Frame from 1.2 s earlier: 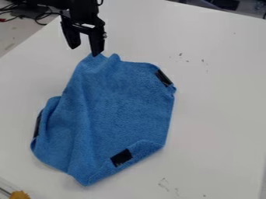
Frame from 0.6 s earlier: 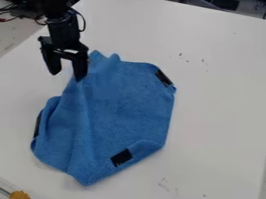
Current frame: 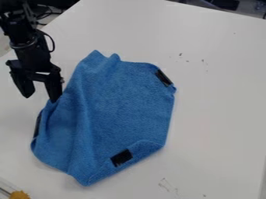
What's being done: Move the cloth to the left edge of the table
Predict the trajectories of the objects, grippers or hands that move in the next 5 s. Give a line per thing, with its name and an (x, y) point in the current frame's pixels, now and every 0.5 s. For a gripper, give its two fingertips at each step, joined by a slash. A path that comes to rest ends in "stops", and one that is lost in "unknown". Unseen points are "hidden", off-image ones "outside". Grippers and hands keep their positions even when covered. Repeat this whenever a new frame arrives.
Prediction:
blue cloth: (105, 116) (105, 116) (104, 116) (104, 116) (102, 117) (96, 121) (87, 119) (79, 109) (76, 108) (74, 109) (69, 109)
black robot gripper: (28, 98)/(54, 102) (27, 107)/(47, 110) (29, 108)/(50, 111) (32, 105)/(53, 109) (37, 109)/(45, 112) (29, 119)/(35, 121) (15, 116)/(21, 118) (10, 98)/(15, 99) (7, 97)/(11, 98) (3, 101)/(8, 103) (1, 97)/(4, 99)

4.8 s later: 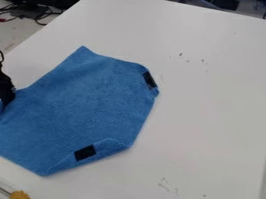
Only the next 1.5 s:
blue cloth: (72, 111) (65, 106) (61, 103) (61, 103)
black robot gripper: (1, 104)/(5, 106) (0, 88)/(3, 90) (0, 72)/(3, 74) (0, 59)/(7, 63)

